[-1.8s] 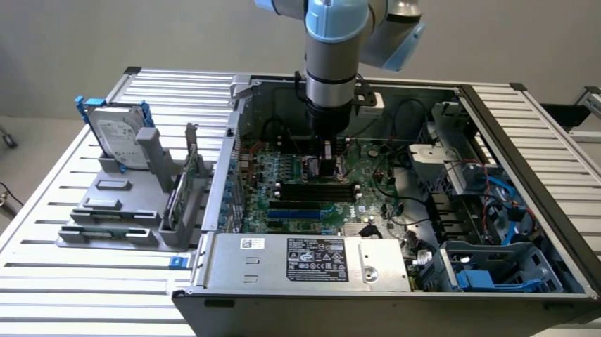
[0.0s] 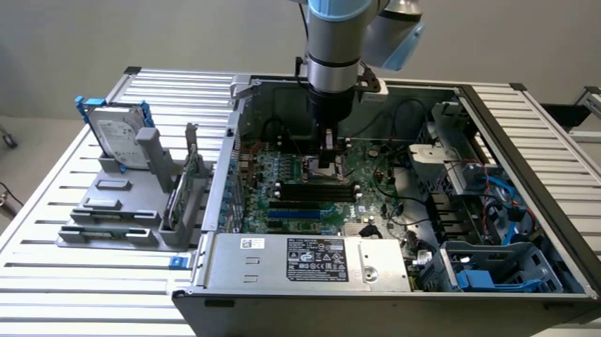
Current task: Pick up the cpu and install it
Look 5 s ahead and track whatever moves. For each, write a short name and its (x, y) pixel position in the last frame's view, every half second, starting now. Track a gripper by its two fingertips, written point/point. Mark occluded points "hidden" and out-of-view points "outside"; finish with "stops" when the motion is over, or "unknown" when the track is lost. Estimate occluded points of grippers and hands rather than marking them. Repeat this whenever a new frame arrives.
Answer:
gripper: (324, 168)/(323, 153) (324, 162)/(324, 155) (325, 157)/(325, 157) (329, 154)/(329, 153) (337, 150)/(337, 149) (348, 147)/(348, 146) (358, 144)/(358, 143) (366, 142)/(366, 142) (372, 142)/(372, 142) stops

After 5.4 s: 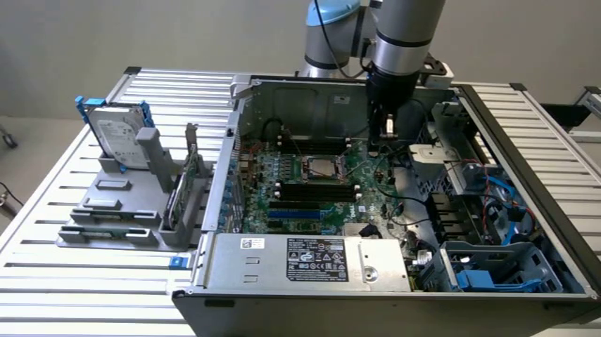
metal CPU socket lever: (354, 169) (354, 168) (352, 166) (350, 165) (347, 163) (344, 163) (342, 162) (339, 162) (336, 163) (333, 164) (330, 165)
gripper: (373, 150)/(373, 149) (371, 151)/(370, 151) (366, 151)/(366, 151) (360, 152)/(360, 151) (354, 152)/(354, 152) (349, 152)/(349, 152) (344, 153)/(344, 152) (339, 153)/(339, 153) (333, 154)/(333, 154) (326, 156)/(326, 156) (321, 157)/(321, 156)

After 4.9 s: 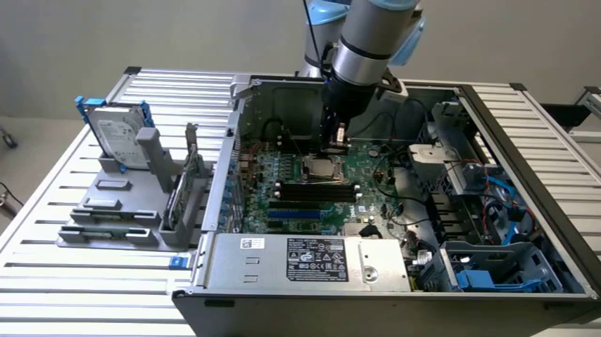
metal CPU socket lever: (331, 165) (327, 167) (325, 168) (324, 170) (323, 171) stops
gripper: (322, 157)/(322, 156) (316, 157)/(316, 157) (313, 159)/(313, 159) (309, 160)/(309, 160) (307, 159)/(307, 159) (306, 160)/(306, 160) (306, 162)/(306, 162) stops

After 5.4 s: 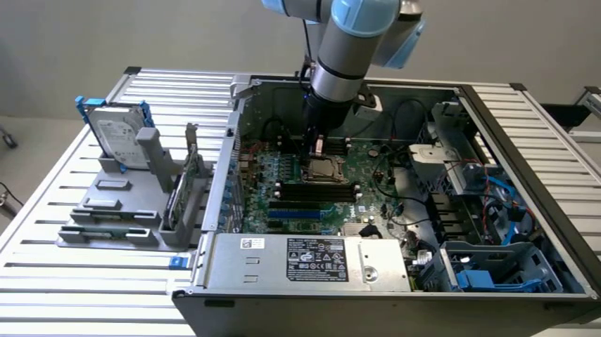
gripper: (305, 164)/(305, 163) (303, 163)/(303, 163) (301, 162)/(301, 162) (297, 162)/(297, 161) (295, 160)/(295, 160) (295, 160)/(295, 160) (295, 160)/(295, 160) (295, 160)/(295, 160) (291, 159)/(291, 159) stops

